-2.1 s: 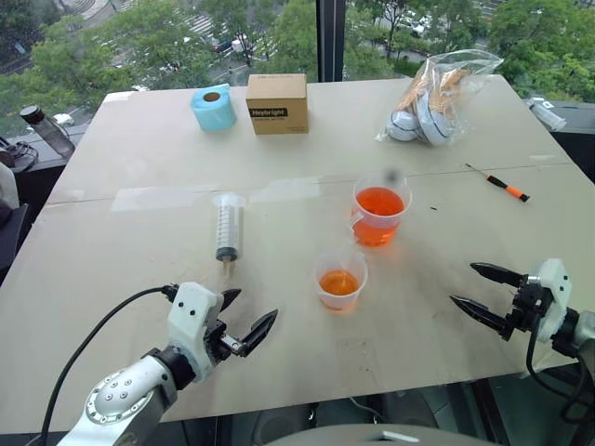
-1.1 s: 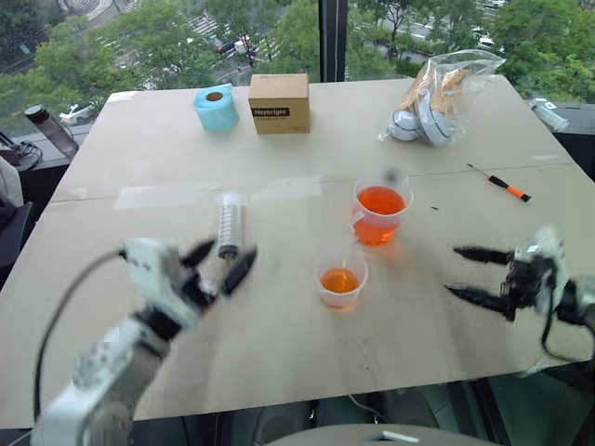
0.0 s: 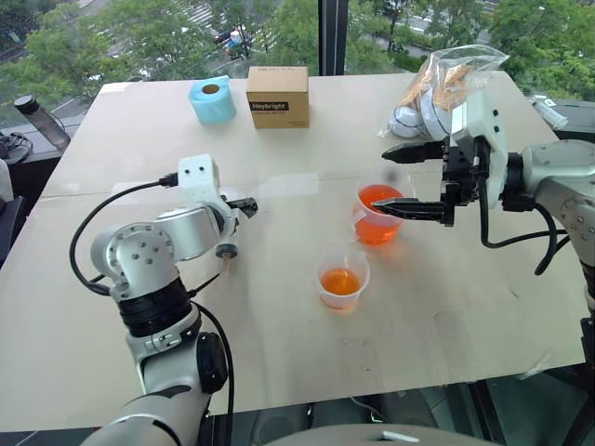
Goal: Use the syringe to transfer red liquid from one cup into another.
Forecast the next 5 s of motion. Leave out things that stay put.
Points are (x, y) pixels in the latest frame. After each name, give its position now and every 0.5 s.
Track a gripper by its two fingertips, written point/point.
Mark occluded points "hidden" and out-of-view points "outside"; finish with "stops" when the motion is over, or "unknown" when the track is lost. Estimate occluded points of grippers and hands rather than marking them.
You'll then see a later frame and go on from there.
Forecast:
clear plastic syringe: (228, 230) (228, 230) (228, 230) (221, 215) (222, 138) (340, 83) (369, 123) (391, 157) (388, 156) (385, 155) (383, 152)
left gripper: (215, 201)/(255, 203) (214, 206)/(252, 209) (211, 207)/(248, 209) (207, 195)/(229, 195) (212, 117)/(237, 117) (332, 49)/(364, 54) (366, 92)/(394, 103) (392, 128)/(416, 146) (388, 128)/(413, 145) (384, 127)/(409, 143) (381, 126)/(405, 143)
right gripper: (382, 156)/(370, 204) (391, 164)/(377, 210) (398, 167)/(381, 211) (396, 162)/(378, 205) (413, 125)/(389, 164) (463, 64)/(429, 92) (450, 62)/(418, 88) (425, 72)/(399, 99) (414, 82)/(392, 103) (403, 92)/(386, 107) (395, 97)/(381, 108)

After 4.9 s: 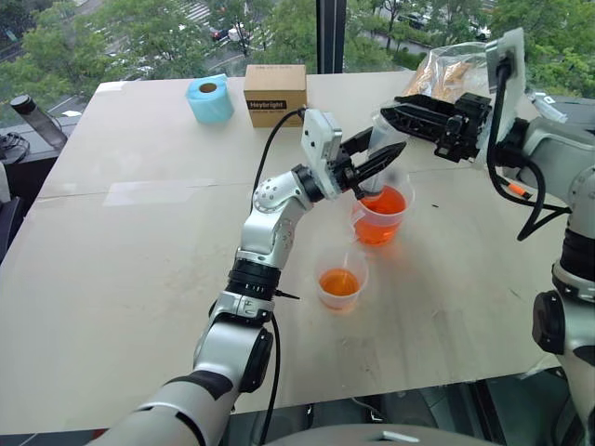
clear plastic syringe: (382, 154) (390, 155) (399, 158) (407, 104) (388, 114) (373, 106) (353, 138) (350, 199) (356, 212) (354, 220) (354, 230)
left gripper: (381, 126)/(406, 142) (388, 132)/(412, 150) (396, 139)/(419, 158) (402, 85)/(431, 102) (382, 97)/(411, 112) (366, 86)/(399, 101) (347, 117)/(381, 135) (346, 179)/(373, 202) (353, 193)/(379, 219) (354, 198)/(378, 223) (358, 202)/(382, 226)
right gripper: (394, 99)/(380, 111) (427, 62)/(406, 72) (468, 19)/(438, 27) (484, 5)/(453, 7) (479, 102)/(451, 111) (457, 159)/(437, 179) (460, 131)/(445, 155) (433, 111)/(426, 132) (386, 126)/(379, 133) (376, 168)/(373, 175) (376, 189)/(374, 193)

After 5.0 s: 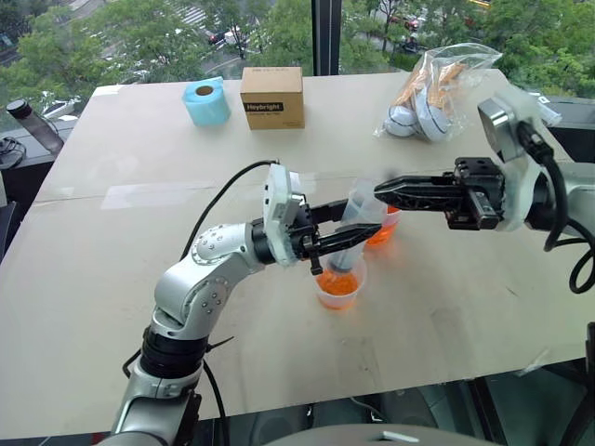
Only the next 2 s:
clear plastic syringe: (354, 230) (355, 219) (312, 187) (241, 189) (236, 225)
left gripper: (358, 202)/(382, 226) (356, 189)/(384, 213) (308, 155)/(338, 174) (235, 157)/(265, 174) (230, 192)/(261, 218)
right gripper: (376, 189)/(374, 193) (399, 169)/(398, 175) (440, 154)/(436, 162) (454, 199)/(444, 211) (452, 214)/(442, 227)

